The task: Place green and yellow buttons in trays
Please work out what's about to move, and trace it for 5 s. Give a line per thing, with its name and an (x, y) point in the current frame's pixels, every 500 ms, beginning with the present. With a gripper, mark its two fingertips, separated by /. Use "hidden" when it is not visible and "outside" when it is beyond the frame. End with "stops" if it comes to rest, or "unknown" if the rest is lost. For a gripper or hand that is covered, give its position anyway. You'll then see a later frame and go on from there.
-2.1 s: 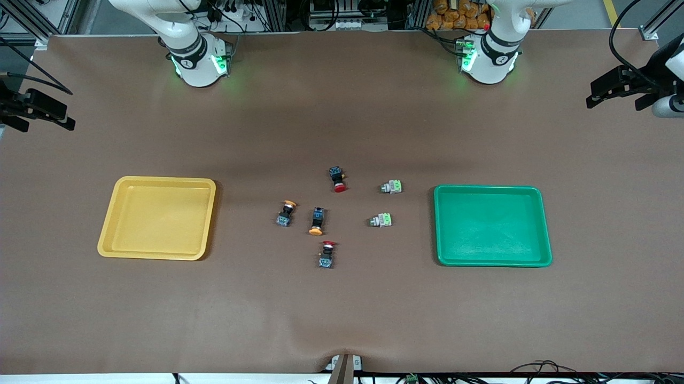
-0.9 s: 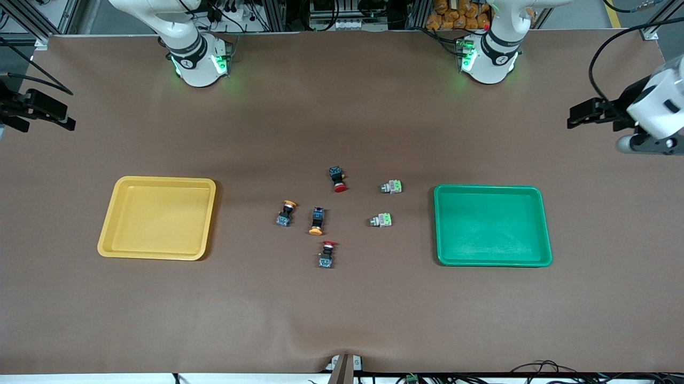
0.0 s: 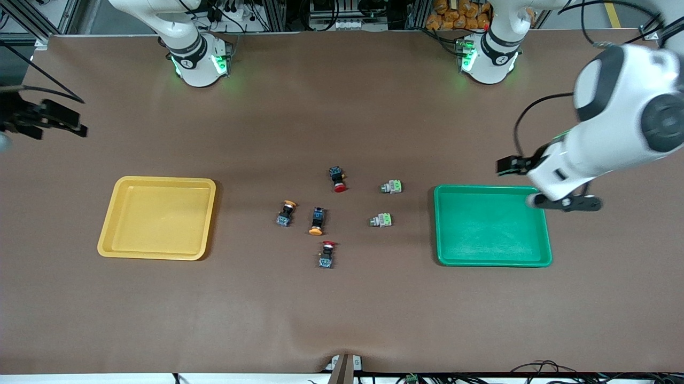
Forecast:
yellow push button: (285, 213) (285, 213) (285, 213) (285, 213) (285, 213) (285, 213) (285, 213) (286, 213) (287, 213) (289, 213) (225, 223)
robot's left gripper: (501, 174)/(538, 176) (443, 196)/(477, 195) (402, 213)/(433, 212) (390, 215)/(420, 220) (377, 212)/(404, 223) (370, 211)/(396, 224) (371, 215)/(395, 228) (371, 216)/(395, 230) (373, 218)/(394, 231) (387, 230)/(398, 237) (435, 233)/(447, 240)
robot's right gripper: (44, 135)/(85, 133) (108, 169)/(145, 163) (158, 185)/(193, 178) (195, 196)/(228, 191) (247, 227)/(279, 222) (277, 237)/(307, 231) (269, 219)/(298, 217) (273, 208)/(300, 213) (277, 214)/(298, 219) (281, 215)/(293, 218) (219, 227)/(232, 228)

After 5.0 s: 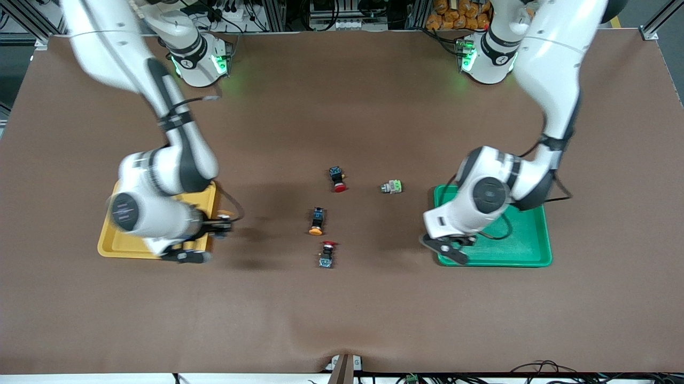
yellow push button: (221, 224) (133, 231) hidden hidden hidden (137, 233) (137, 233) (137, 233) (137, 233) (137, 233) hidden
yellow push button: (317, 221) (317, 221) (317, 221) (317, 221) (317, 221) (317, 221) (317, 221) (317, 221) (317, 221) (259, 226) (194, 229)
robot's left gripper: (438, 234)/(450, 240) (461, 230)/(472, 237) (446, 224)/(471, 239) (412, 212)/(438, 225) (396, 202)/(422, 214) (388, 193)/(414, 204) (383, 185)/(408, 196) (379, 182)/(404, 194) (378, 180)/(402, 191) (380, 185)/(398, 194) (397, 199)/(415, 208)
robot's right gripper: (214, 228)/(227, 229) (131, 234)/(142, 231) (121, 233)/(147, 224) (156, 236)/(183, 224) (214, 231)/(241, 225) (259, 229)/(286, 227) (295, 225)/(322, 226) (307, 223)/(332, 224) (315, 223)/(325, 223) (267, 227)/(277, 228) (185, 229)/(196, 229)

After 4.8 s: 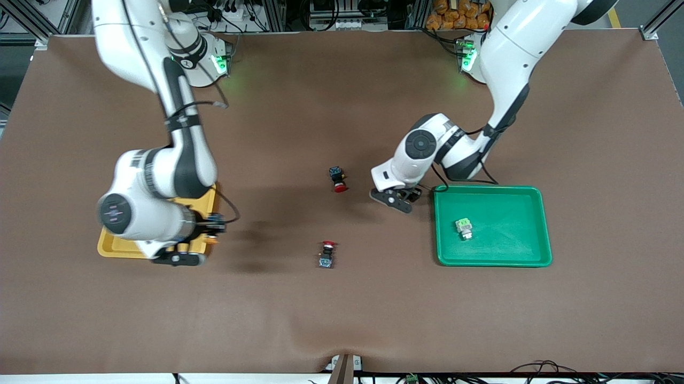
yellow push button: (213, 228) (164, 230) (163, 210) stops
robot's left gripper: (383, 190)/(401, 199) (423, 213)/(444, 222) (477, 228)/(498, 236) (486, 231)/(515, 242) (501, 240)/(533, 250) (511, 239)/(544, 249) (518, 218)/(556, 224) (528, 167)/(572, 166) (562, 128)/(609, 123) (582, 116)/(630, 109) (586, 117)/(633, 109)
robot's right gripper: (213, 229)/(224, 229) (154, 229)/(167, 228) (132, 225)/(161, 219) (100, 198)/(135, 189) (68, 164)/(108, 156) (45, 135)/(88, 131) (45, 126)/(87, 122) (38, 123)/(80, 120) stops

